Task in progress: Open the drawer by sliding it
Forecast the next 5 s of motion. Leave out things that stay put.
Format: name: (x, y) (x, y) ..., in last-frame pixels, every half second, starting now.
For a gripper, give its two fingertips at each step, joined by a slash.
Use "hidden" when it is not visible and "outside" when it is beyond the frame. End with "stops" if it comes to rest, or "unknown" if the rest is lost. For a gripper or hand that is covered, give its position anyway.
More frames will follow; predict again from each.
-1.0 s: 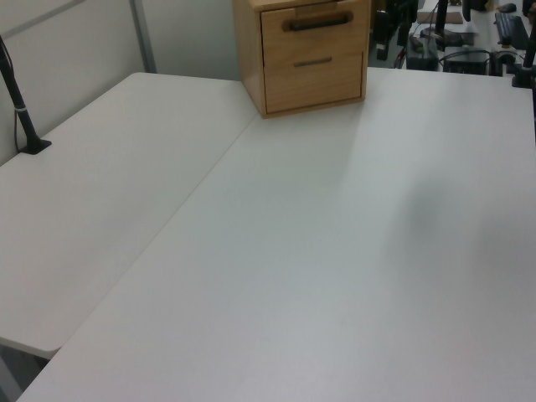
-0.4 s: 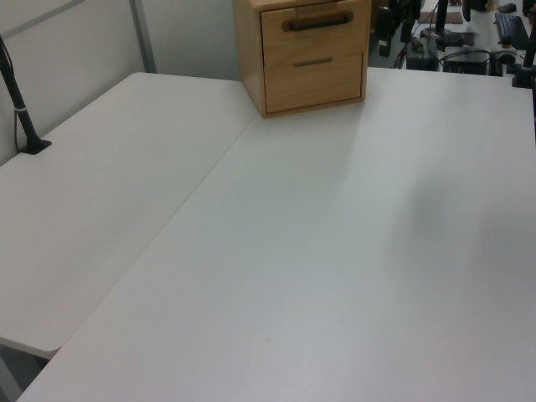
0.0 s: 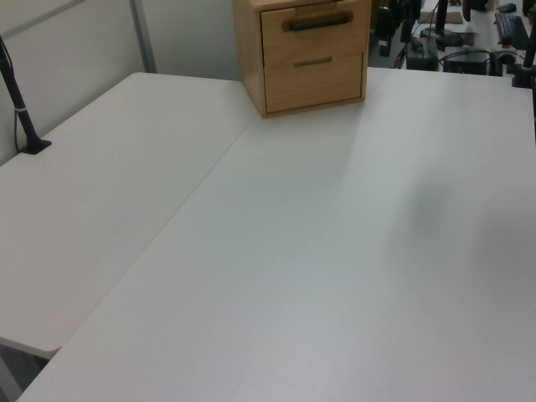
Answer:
wooden drawer with black handle: (314, 31) (314, 31) (314, 31) (314, 31) (314, 31) (314, 31) (314, 31) (314, 32) (316, 33) (321, 38) (323, 41)
gripper: (404, 42)/(384, 55) (404, 42)/(383, 54) (382, 36)/(368, 50) (354, 22)/(349, 48) (348, 5)/(346, 32) (332, 7)/(333, 32) (324, 17)/(326, 35) (317, 22)/(317, 30) (318, 22)/(318, 28) (327, 31)/(327, 37) (335, 36)/(335, 36)

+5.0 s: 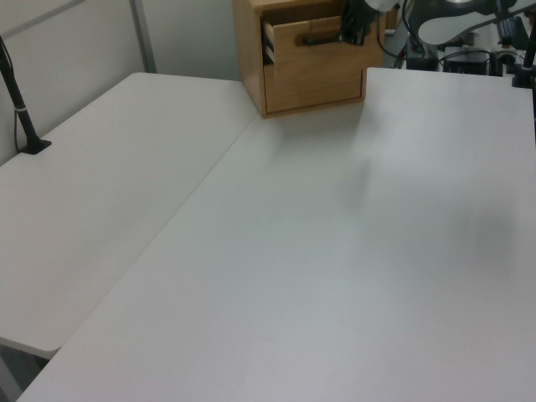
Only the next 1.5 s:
gripper: (335, 38)/(335, 38) (336, 43)/(336, 47) (365, 63)/(345, 76) (395, 69)/(376, 82)

